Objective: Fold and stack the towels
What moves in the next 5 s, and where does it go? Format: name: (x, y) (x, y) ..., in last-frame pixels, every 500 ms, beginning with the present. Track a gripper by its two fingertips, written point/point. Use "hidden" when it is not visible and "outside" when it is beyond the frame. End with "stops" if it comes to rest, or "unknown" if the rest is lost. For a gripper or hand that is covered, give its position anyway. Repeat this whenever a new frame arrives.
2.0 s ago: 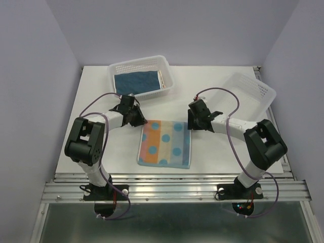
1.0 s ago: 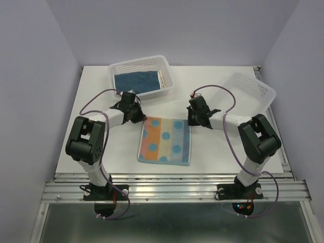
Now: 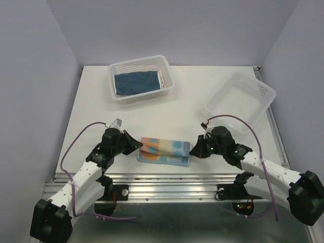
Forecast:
striped polka-dot towel: (165, 151) (165, 152) (165, 152) (167, 152) (172, 151) (174, 141) (172, 119) (171, 95) (156, 79) (142, 76) (146, 74)
robot's left gripper: (141, 144)/(141, 144) (135, 156)/(144, 150) (132, 154)/(144, 146) (143, 151)/(146, 150) (151, 146)/(153, 145) (155, 134)/(155, 134) (158, 101)/(158, 101) (162, 73)/(162, 73) (135, 62)/(135, 62) (129, 63)/(129, 63) (144, 60)/(144, 60)
robot's right gripper: (189, 153)/(189, 153) (186, 164)/(191, 163) (186, 161)/(195, 158) (185, 161)/(196, 158) (186, 158)/(196, 155) (187, 156)/(197, 151) (189, 147)/(200, 142) (190, 145)/(202, 141) stops

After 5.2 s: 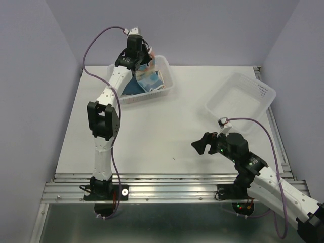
striped polka-dot towel: (149, 72) (152, 68) (147, 69) (138, 75) (135, 79) stops
robot's left gripper: (149, 57)/(149, 57) (150, 49)/(150, 49) (131, 55)/(131, 55) (116, 65)/(116, 65) (114, 79)/(114, 79) (111, 78)/(111, 78) (112, 77)/(112, 77) (112, 76)/(112, 76) (115, 75)/(115, 75) (120, 72)/(120, 72) (116, 73)/(116, 73)
robot's right gripper: (192, 143)/(204, 139) (192, 143)/(204, 140) (192, 144)/(204, 140) (191, 144)/(204, 141) (183, 137)/(196, 135) (153, 92)/(167, 88) (147, 90)/(156, 87) (145, 90)/(151, 88) (150, 87)/(150, 87) (154, 75)/(154, 75) (153, 87)/(155, 86)

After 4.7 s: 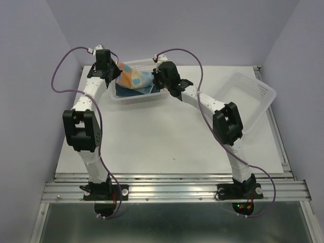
striped polka-dot towel: (135, 78) (135, 80) (136, 82) (136, 84) (136, 84) (136, 84) (136, 84) (138, 83) (140, 76) (142, 81) (140, 82)
robot's left gripper: (118, 72)/(118, 72) (116, 76)/(118, 75) (111, 78)/(119, 74) (115, 79)/(124, 74) (114, 84)/(123, 79) (116, 81)/(123, 77) (120, 80)/(120, 80) (123, 78)/(123, 78) (126, 64)/(126, 64) (131, 73)/(131, 73) (120, 74)/(120, 74)
robot's right gripper: (154, 81)/(154, 81) (153, 90)/(156, 89) (161, 84)/(161, 84) (155, 89)/(163, 86) (153, 79)/(163, 75) (155, 85)/(164, 81) (153, 81)/(159, 79) (159, 81)/(159, 81) (165, 72)/(165, 72) (163, 80)/(163, 80) (159, 81)/(159, 81)

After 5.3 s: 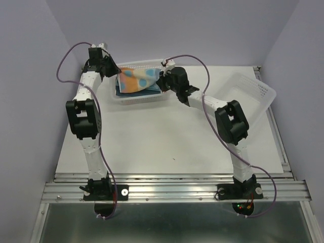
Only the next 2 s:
robot's left gripper: (120, 71)/(121, 71) (117, 76)/(124, 72) (119, 77)/(125, 75) (121, 81)/(121, 81) (117, 82)/(120, 81)
robot's right gripper: (157, 82)/(157, 82) (152, 88)/(163, 83) (166, 85)/(180, 81) (180, 99)/(193, 94) (184, 102)/(198, 99)

